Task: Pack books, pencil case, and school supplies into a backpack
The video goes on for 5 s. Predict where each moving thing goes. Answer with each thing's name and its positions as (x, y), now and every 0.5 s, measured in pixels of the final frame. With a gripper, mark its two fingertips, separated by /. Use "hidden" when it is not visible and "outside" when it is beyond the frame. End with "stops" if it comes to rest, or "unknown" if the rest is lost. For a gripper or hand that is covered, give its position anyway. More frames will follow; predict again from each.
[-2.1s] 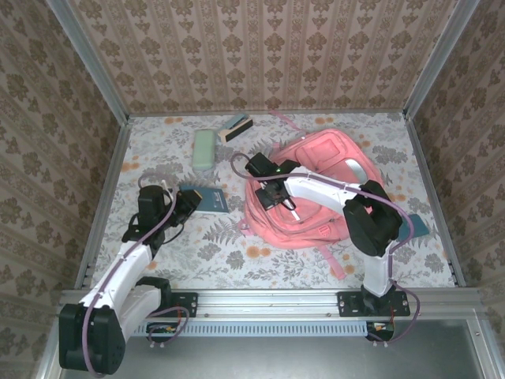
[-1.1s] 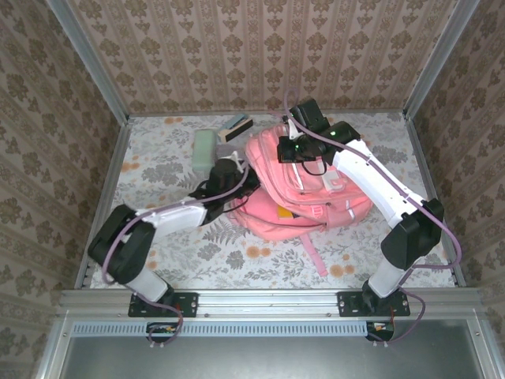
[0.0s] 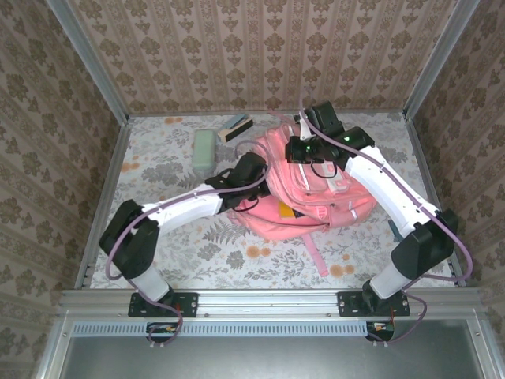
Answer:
blue and cream stapler: (235, 128) (235, 128) (235, 128) (235, 127) (224, 149) (220, 168) (221, 176) (222, 176) (221, 176) (229, 172) (247, 179)
robot's left gripper: (267, 186)/(287, 178) (223, 164)/(243, 156) (225, 125)/(242, 117) (230, 121)/(244, 112) (221, 143)/(236, 133) (221, 176)/(238, 167) (231, 167)/(242, 167) (224, 165)/(233, 167) (226, 170)/(232, 171) (229, 167)/(230, 167) (259, 170)/(260, 169)
robot's right gripper: (287, 149)/(287, 149) (285, 155)/(285, 155) (282, 160)/(283, 160) (282, 161)/(282, 161) (282, 160)/(283, 160) (280, 161)/(280, 161) (280, 162)/(280, 162) (280, 162)/(281, 162) (280, 161)/(281, 161) (281, 161)/(281, 161) (288, 150)/(288, 151)

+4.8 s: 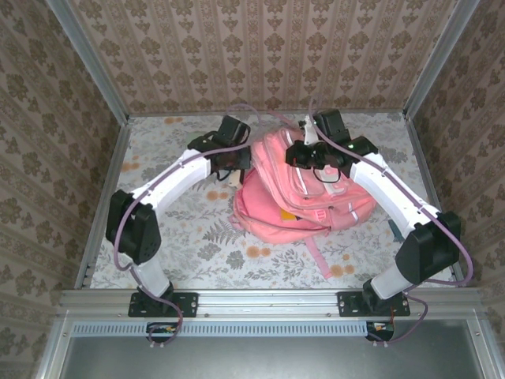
blue and cream stapler: (237, 169) (261, 193) (261, 194) (260, 194) (256, 194) (251, 194) (250, 194) stops
pale green pencil case: (195, 152) (195, 152) (195, 152) (195, 152) hidden (200, 155) (214, 162) (227, 169) (252, 187) (261, 193) (263, 193)
robot's left gripper: (244, 158)/(245, 158) (270, 179)/(271, 179) (268, 182)/(281, 177) (233, 166)/(252, 161) (184, 161)/(210, 155) (185, 156)/(209, 152) (191, 161)/(206, 158) (224, 168)/(240, 165) (257, 184)/(273, 179) (260, 189)/(285, 182) (240, 186)/(265, 179)
robot's right gripper: (286, 154)/(286, 154) (288, 150)/(288, 150) (290, 152)/(291, 152) (289, 151)/(289, 151) (282, 153)/(282, 153) (277, 150)/(278, 151) (275, 148)/(276, 148) (278, 143)/(278, 143) stops

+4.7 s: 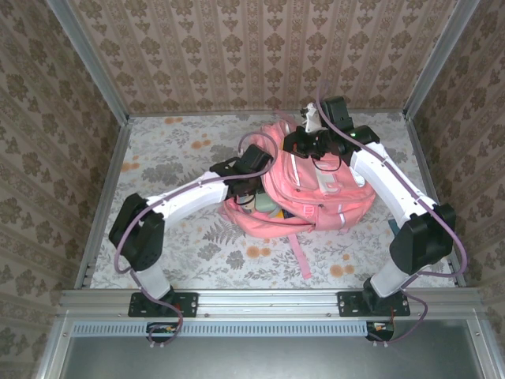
pink backpack: (300, 181) (299, 182) (298, 183) (294, 184) (267, 184) (273, 181) (280, 178) (281, 176) (274, 175) stops
blue and cream stapler: (247, 194) (247, 191) (246, 189) (245, 193) (230, 208) (243, 212) (256, 216) (264, 218) hidden hidden hidden
pale green pencil case: (263, 193) (263, 193) (263, 193) (261, 195) (249, 205) hidden hidden hidden hidden hidden hidden
robot's left gripper: (257, 186)/(282, 179) (225, 184)/(246, 178) (231, 177)/(240, 176) (229, 187)/(229, 187) (213, 209)/(213, 209) (245, 213)/(257, 209) (224, 207)/(250, 204) (225, 155)/(248, 151) (241, 157)/(241, 157) (242, 200)/(251, 198) (252, 184)/(276, 184)
robot's right gripper: (281, 143)/(281, 143) (280, 147)/(281, 147) (280, 152)/(281, 152) (265, 148)/(266, 148) (236, 145)/(237, 145) (255, 151)/(266, 151) (306, 170)/(321, 176) (320, 173)/(339, 184) (307, 169)/(327, 184) (286, 142)/(306, 154) (343, 153)/(366, 169)

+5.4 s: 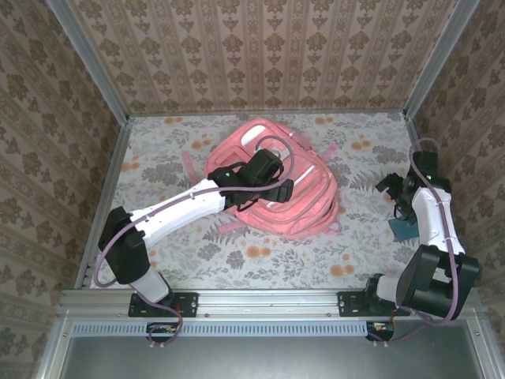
pink backpack: (272, 178) (272, 178) (272, 178) (272, 178) (272, 178) (270, 176) (268, 173) (266, 171) (264, 169) stops
blue and cream stapler: hidden hidden hidden hidden hidden hidden hidden (300, 208) (297, 205) (295, 201) (294, 200)
pale green pencil case: hidden hidden hidden hidden hidden hidden hidden (298, 189) (293, 188) (288, 187) (287, 186)
small teal wallet: (409, 227) (409, 227) (405, 221) (402, 215) (395, 208) (375, 198) (355, 187) (339, 179) hidden hidden hidden
robot's left gripper: (261, 180)/(289, 186) (261, 179)/(290, 186) (259, 179)/(288, 186) (259, 179)/(288, 186) (266, 181)/(291, 188) (295, 187)/(309, 197) (300, 187)/(300, 187) (266, 138)/(266, 138) stops
robot's right gripper: (385, 187)/(406, 209) (393, 208)/(413, 229) (399, 214)/(416, 237) (404, 217)/(410, 223) (387, 202)/(390, 204) (367, 192)/(370, 195) (353, 189)/(356, 192) (321, 181)/(324, 183) (281, 172)/(283, 174) (268, 154)/(277, 163) (293, 166)/(305, 174)

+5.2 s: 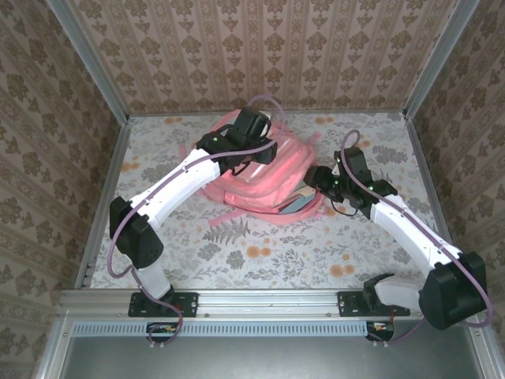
pink backpack: (260, 167) (261, 167) (261, 166) (262, 164) (263, 160) (263, 159) (263, 159) (263, 159) (263, 159) (258, 159) (250, 159)
robot's left gripper: (261, 145)/(273, 147) (209, 170)/(227, 166) (201, 196)/(216, 187) (217, 189)/(217, 189) (233, 191)/(234, 191) (235, 192)/(235, 192) (235, 192)/(235, 192) (235, 192)/(235, 192) (235, 192)/(235, 192) (232, 190)/(232, 189) (211, 185)/(211, 185)
robot's right gripper: (305, 174)/(319, 182) (284, 190)/(298, 193) (248, 213)/(260, 210) (251, 211)/(261, 207) (273, 196)/(283, 192) (252, 217)/(259, 212) (251, 213)/(259, 207) (248, 207)/(255, 201) (251, 202)/(251, 202) (258, 203)/(258, 203) (283, 209)/(283, 208)

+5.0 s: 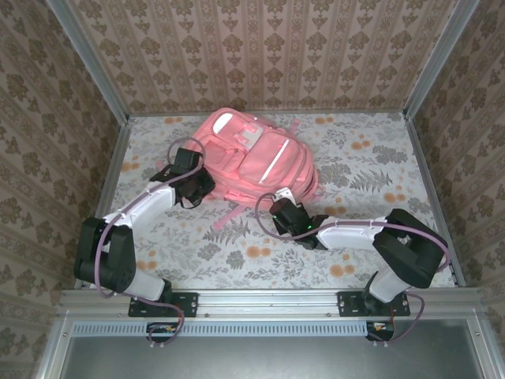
pink backpack: (250, 159) (241, 157) (241, 157) (241, 157) (236, 159) (224, 163) (214, 166) (208, 168) stops
robot's left gripper: (212, 185)/(212, 185) (196, 182)/(206, 175) (243, 205)/(256, 195) (257, 207)/(267, 194) (251, 201)/(251, 200) (205, 210)/(205, 210) (167, 203)/(170, 199) (200, 218)/(208, 208) (210, 221)/(219, 208) (211, 212)/(212, 212) (211, 209)/(219, 197)
robot's right gripper: (282, 208)/(283, 208) (279, 207)/(280, 207) (276, 209)/(277, 208) (276, 211)/(277, 210) (277, 209)/(277, 209) (280, 204)/(281, 204) (253, 210)/(253, 209) (247, 210)/(256, 205) (241, 215)/(252, 206) (236, 214)/(247, 205) (234, 212)/(245, 203)

